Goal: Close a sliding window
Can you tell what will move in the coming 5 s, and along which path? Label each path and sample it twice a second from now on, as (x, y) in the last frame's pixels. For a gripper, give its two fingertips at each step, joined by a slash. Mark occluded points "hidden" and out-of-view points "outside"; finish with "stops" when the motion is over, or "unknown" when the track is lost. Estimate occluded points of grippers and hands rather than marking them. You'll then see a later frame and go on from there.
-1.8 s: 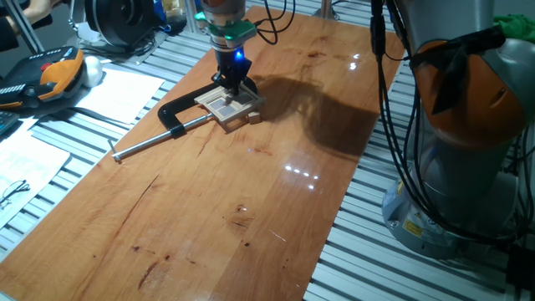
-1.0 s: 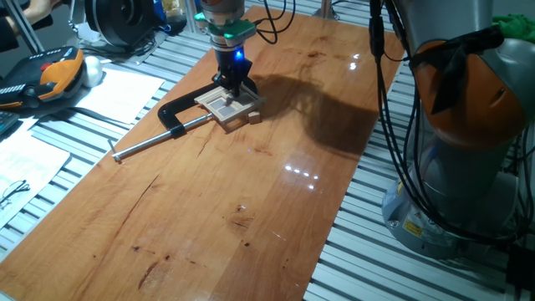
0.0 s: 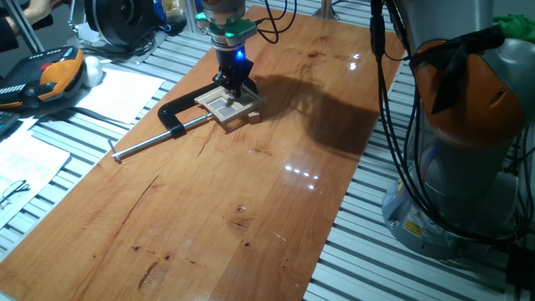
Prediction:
gripper: (236, 95)/(236, 95) (236, 95)/(236, 95) (236, 95)/(236, 95) (237, 95)/(237, 95) (237, 96)/(237, 96) (237, 96)/(237, 96) (237, 96)/(237, 96) (236, 95)/(236, 95) (234, 89)/(234, 89) (225, 84)/(225, 84) (213, 79)/(213, 79)

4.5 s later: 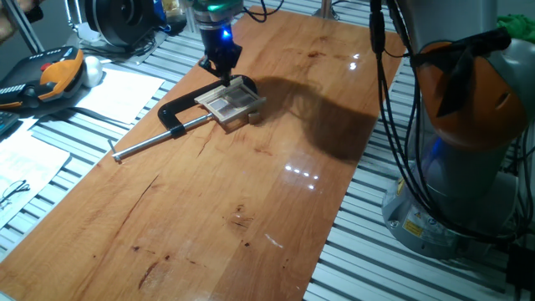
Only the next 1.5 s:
gripper: (225, 84)/(225, 84) (213, 79)/(213, 79) (207, 87)/(207, 87) (209, 83)/(209, 83)

